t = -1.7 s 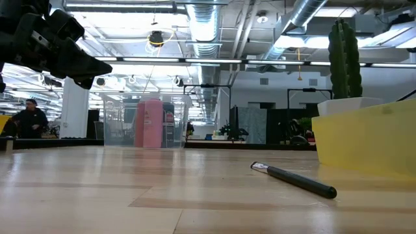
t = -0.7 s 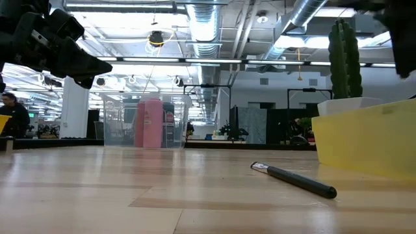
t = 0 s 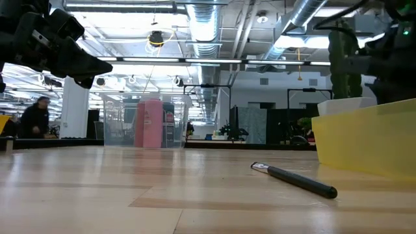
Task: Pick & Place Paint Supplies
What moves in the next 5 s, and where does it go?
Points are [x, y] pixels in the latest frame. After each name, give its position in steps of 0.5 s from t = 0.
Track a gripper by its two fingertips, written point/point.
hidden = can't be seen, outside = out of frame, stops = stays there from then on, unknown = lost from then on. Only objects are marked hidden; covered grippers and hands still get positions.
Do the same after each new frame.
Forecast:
robot's right gripper: [383, 136]/[383, 136] [382, 142]/[382, 142] [381, 142]/[381, 142] [378, 142]/[381, 143] [398, 89]/[399, 89] outside outside outside outside outside outside

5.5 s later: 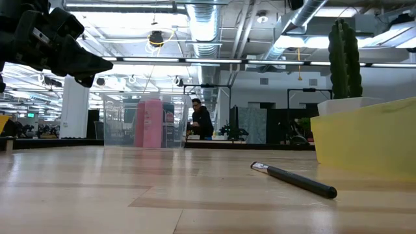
black-handled paintbrush: [295, 180] [295, 180] [295, 180] [295, 180] [295, 180] [295, 180] [295, 180] [295, 180] [295, 177] [293, 162] [291, 147]
robot's right gripper: outside outside [200, 64]/[200, 64] [209, 99]/[209, 99] [245, 112]/[245, 112] [246, 115]/[246, 115] [256, 138]/[264, 137] [244, 151]/[256, 151] [250, 158]/[262, 158] [244, 166]/[255, 166] [242, 170]/[252, 170]

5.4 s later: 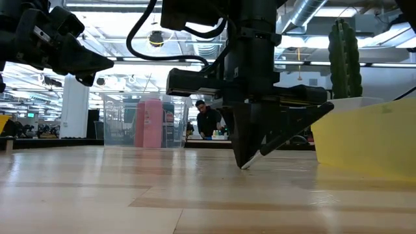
black-handled paintbrush: [289, 135] [284, 140] [279, 112] [300, 66] hidden hidden hidden hidden hidden hidden hidden
robot's right gripper: [243, 169]/[243, 169] [238, 161]/[238, 161] [233, 134]/[234, 134] [256, 89]/[256, 89] [288, 68]/[288, 68] [378, 71]/[378, 71] outside outside [402, 134]/[402, 134] [395, 135]/[395, 135] [392, 137]/[392, 137]

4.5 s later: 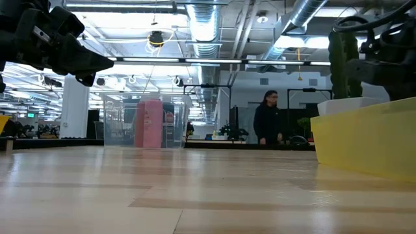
robot's right gripper: [395, 135]/[395, 135] [392, 137]/[392, 137] [389, 136]/[389, 136] [388, 137]/[388, 137] [379, 135]/[387, 135] [349, 105]/[355, 106] [289, 65]/[289, 65] [227, 55]/[227, 55] [230, 39]/[230, 39] [288, 46]/[288, 46] [317, 65]/[317, 65]

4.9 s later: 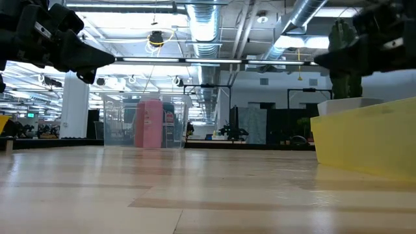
robot's left gripper: [115, 61]/[115, 61] [115, 61]/[115, 61] [114, 61]/[114, 61] [115, 61]/[115, 61] [113, 50]/[113, 50] [104, 22]/[104, 22] stops
robot's right gripper: [313, 58]/[313, 58] [331, 73]/[331, 73] [331, 62]/[331, 62] stops

